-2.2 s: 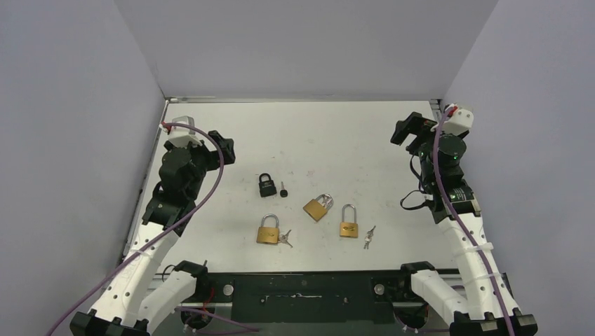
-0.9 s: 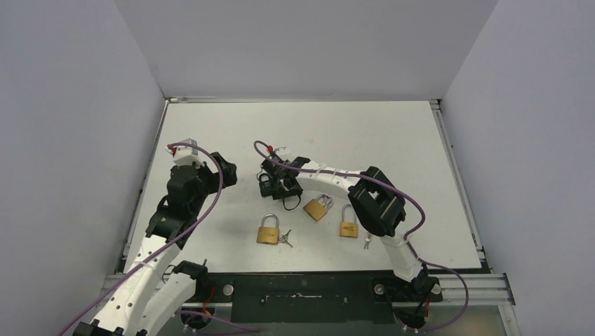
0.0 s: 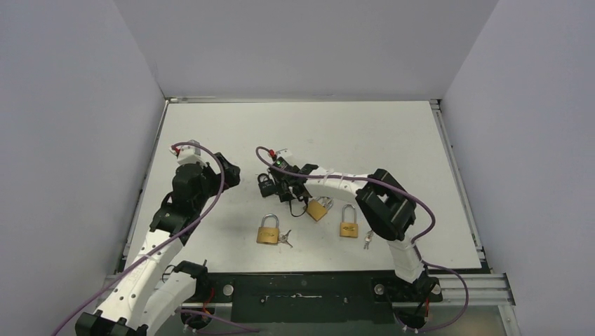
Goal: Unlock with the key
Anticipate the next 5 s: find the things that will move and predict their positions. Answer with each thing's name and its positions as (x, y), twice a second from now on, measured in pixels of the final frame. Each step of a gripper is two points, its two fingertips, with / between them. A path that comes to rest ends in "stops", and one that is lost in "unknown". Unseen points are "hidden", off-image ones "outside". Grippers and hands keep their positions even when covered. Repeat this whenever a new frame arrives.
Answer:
black padlock: (267, 186) (267, 186) (267, 186) (267, 186) (267, 186) (267, 186) (267, 186) (267, 186) (267, 186) (267, 186) (274, 162)
black-headed key: hidden hidden hidden (275, 182) (273, 174) (272, 168) (276, 163) (306, 175) (318, 186) (319, 186) (314, 178)
robot's left gripper: (212, 177)/(238, 168) (246, 183)/(264, 172) (268, 180)/(273, 175) (273, 173)/(273, 172) (271, 157)/(271, 157) (268, 154)/(268, 153) (264, 162)/(266, 150) (246, 188)/(268, 176) (255, 195)/(279, 186) (258, 191)/(272, 186) (271, 167)/(281, 157)
robot's right gripper: (285, 196)/(292, 193) (279, 194)/(286, 190) (271, 194)/(276, 189) (265, 190)/(280, 179) (275, 168)/(281, 167) (271, 172)/(274, 172) (278, 168)/(279, 168) (309, 180)/(311, 180) (319, 191)/(322, 191) (320, 191)/(322, 191) (320, 183)/(322, 183)

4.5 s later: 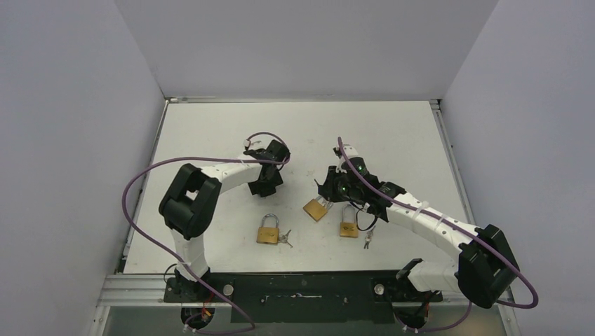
black padlock: (267, 186) (274, 160) (271, 162) (268, 166) (266, 165) stops
black-headed key: (319, 187) (314, 177) (292, 179) (282, 180) (279, 177) (276, 174) stops
robot's left gripper: (258, 191)/(272, 186) (272, 164)/(281, 154) (269, 167)/(278, 155) (266, 174)/(275, 160) (266, 172)/(274, 159) (263, 171)/(269, 157) (263, 173)/(269, 158) stops
robot's right gripper: (320, 191)/(322, 191) (319, 183)/(322, 182) (290, 184)/(292, 183) (282, 185)/(284, 185) (282, 179)/(284, 178) (277, 176)/(279, 176) stops

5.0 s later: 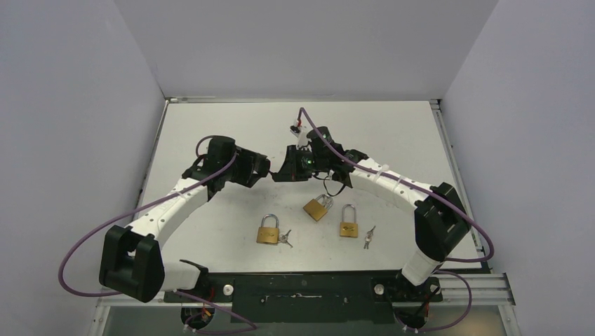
black padlock: (262, 167) (262, 166) (263, 166) (262, 166) (262, 165) (260, 164) (260, 154) (269, 154) (279, 157) (280, 159) (282, 161)
black-headed key: (274, 175) (274, 175) (275, 175) (273, 173) (270, 171) (268, 169) (269, 163) (270, 171) (273, 177) stops
robot's left gripper: (261, 173)/(265, 158) (261, 173)/(265, 158) (262, 173)/(266, 157) (262, 173)/(266, 158) (261, 173)/(266, 158) (260, 172)/(264, 156) (263, 162)/(265, 148) (262, 156)/(272, 150) (275, 155)/(284, 162) (277, 157)/(286, 164) (272, 152)/(289, 162)
robot's right gripper: (275, 180)/(277, 180) (275, 181)/(277, 181) (275, 179)/(278, 178) (276, 177)/(278, 177) (269, 173)/(271, 173) (267, 171)/(269, 171) (269, 166)/(270, 167) (291, 139)/(306, 143) (281, 133)/(298, 133) (281, 143)/(283, 143) (289, 144)/(290, 144)

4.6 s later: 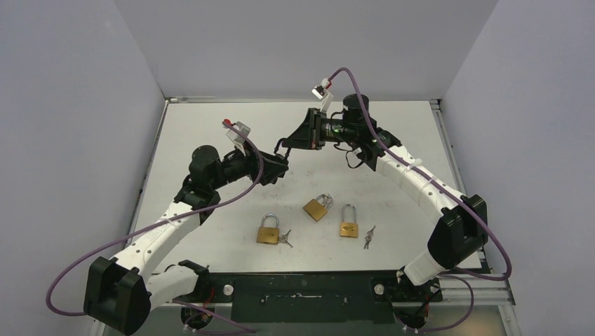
black padlock: (280, 159) (283, 162) (286, 165) (287, 169) (285, 175) (282, 163) stops
black-headed key: (273, 179) (277, 180) (280, 181) (282, 184) (281, 189) (276, 175) stops
silver keys on a ring: (328, 202) (328, 202) (328, 202) (328, 202) (328, 202) (328, 202) (328, 202) (328, 202) (326, 201) (308, 188) (295, 181)
robot's left gripper: (278, 158)/(288, 166) (273, 153)/(289, 162) (290, 161)/(296, 164) (259, 173)/(281, 173) (246, 177)/(270, 176) (240, 182)/(265, 180) (238, 187)/(261, 183) (247, 193)/(267, 188) (248, 193)/(268, 187) (259, 180)/(276, 171) (283, 167)/(290, 158)
robot's right gripper: (282, 145)/(283, 145) (290, 145)/(291, 145) (288, 140)/(289, 141) (289, 161)/(291, 162) (283, 159)/(285, 160) (282, 145)/(299, 147) (320, 183)/(332, 183) (322, 201)/(328, 202) (322, 199)/(324, 199) (312, 174)/(313, 174) (296, 172)/(297, 171)

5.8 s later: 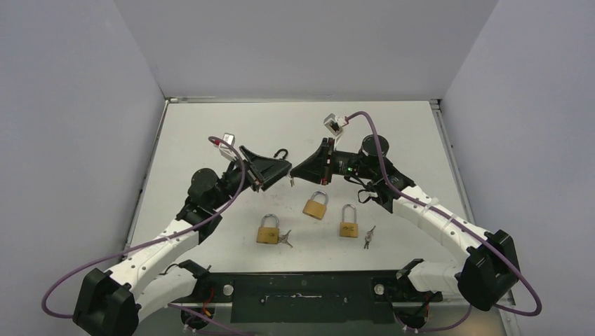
silver keys on a ring: (292, 178) (291, 170) (294, 173) (294, 167) (298, 163) (300, 184) (301, 205) (303, 197) (296, 175) (289, 157) (280, 143)
robot's left gripper: (285, 170)/(289, 161) (293, 164)/(297, 171) (297, 167)/(298, 168) (298, 161)/(299, 162) (287, 156)/(295, 159) (279, 165)/(289, 180) (297, 184)/(299, 195) (302, 194)/(302, 198) (301, 180)/(301, 181) (280, 139)/(280, 139) (274, 133)/(274, 133)
robot's right gripper: (291, 172)/(291, 170) (289, 161)/(290, 161) (288, 163)/(295, 158) (298, 169)/(300, 167) (301, 168)/(302, 167) (308, 194)/(309, 193) (307, 203)/(307, 201) (305, 202)/(305, 200) (314, 177)/(323, 164) (289, 139)/(298, 137) (285, 123)/(292, 124)

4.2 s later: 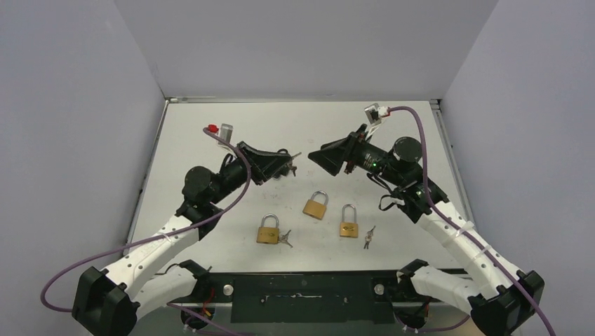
silver keys on a ring: (293, 164) (285, 151) (280, 142) (281, 143) (298, 148) (298, 158) (300, 169) (297, 158) (296, 157) (293, 158) (292, 161)
robot's left gripper: (290, 154)/(290, 155) (276, 134)/(276, 134) (275, 133)/(275, 133) (276, 134)/(276, 134) (278, 137)/(288, 149) (297, 151)/(298, 155) (302, 155)/(302, 156) (300, 149)/(300, 150) (297, 147)/(297, 148) (295, 144)/(295, 145) (294, 141)/(293, 144)
robot's right gripper: (308, 154)/(320, 146) (288, 129)/(293, 129) (283, 122)/(288, 122) (277, 125)/(278, 125) (291, 129)/(291, 127) (292, 147)/(292, 145) (292, 151)/(292, 149) (298, 165)/(300, 154) (298, 152)/(298, 149) (293, 153)/(293, 152) (292, 156)/(292, 155)

